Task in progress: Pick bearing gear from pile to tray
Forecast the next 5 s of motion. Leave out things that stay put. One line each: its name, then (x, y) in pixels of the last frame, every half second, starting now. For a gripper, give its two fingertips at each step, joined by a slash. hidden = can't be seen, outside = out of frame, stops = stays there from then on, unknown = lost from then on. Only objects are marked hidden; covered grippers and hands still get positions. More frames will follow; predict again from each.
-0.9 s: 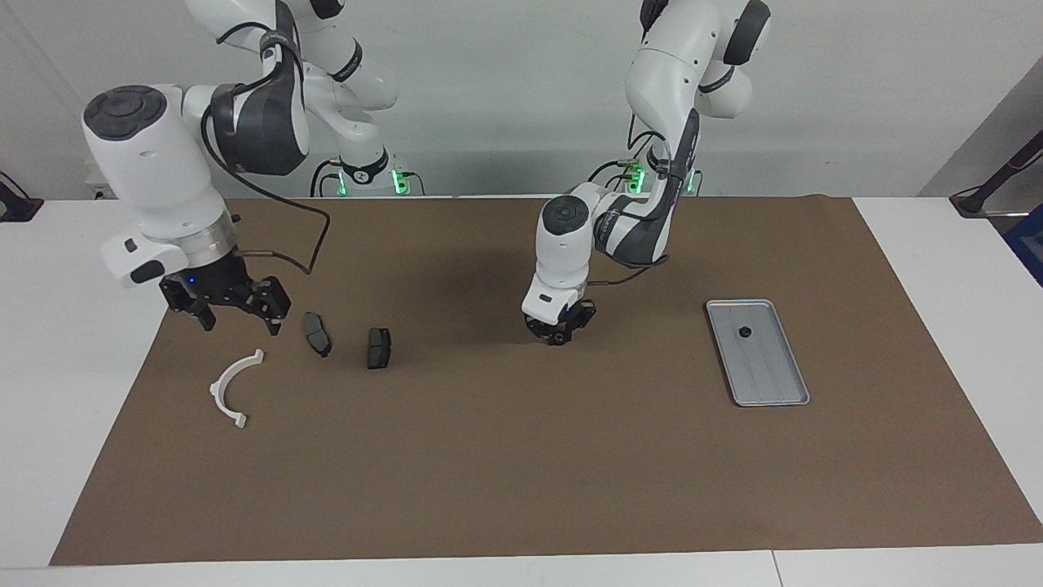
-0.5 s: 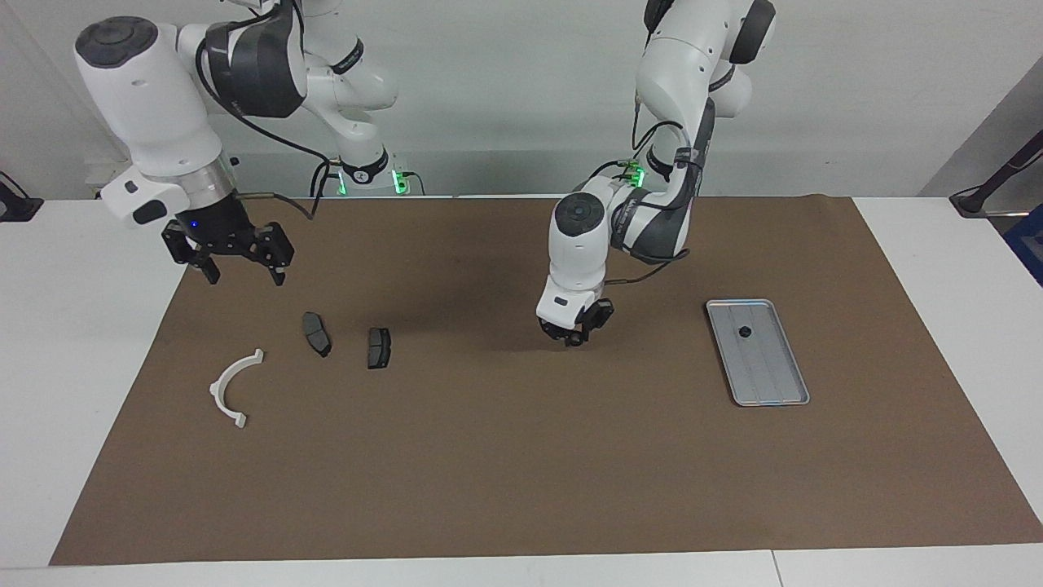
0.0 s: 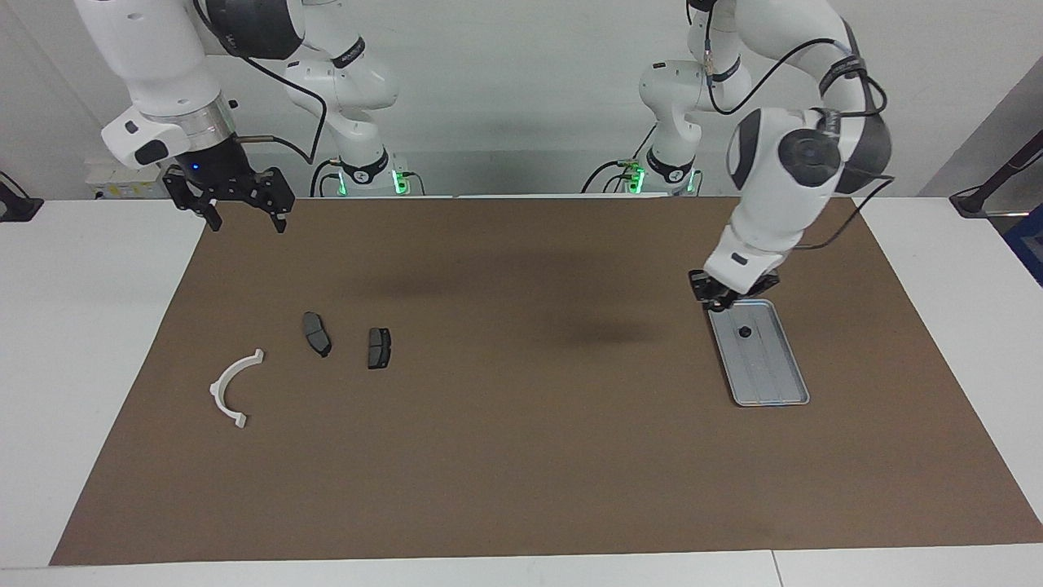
small black bearing gear: (714, 305) (791, 322) (778, 346) (766, 365) (761, 373) stops
robot's left gripper: (705, 308)/(724, 306) (787, 323)/(805, 324) (771, 352)/(789, 353) (763, 369)/(781, 369) (756, 378)/(773, 378) (754, 378)/(770, 378) (751, 370)/(796, 371) (806, 283)/(858, 279) (802, 230)/(856, 228) stops

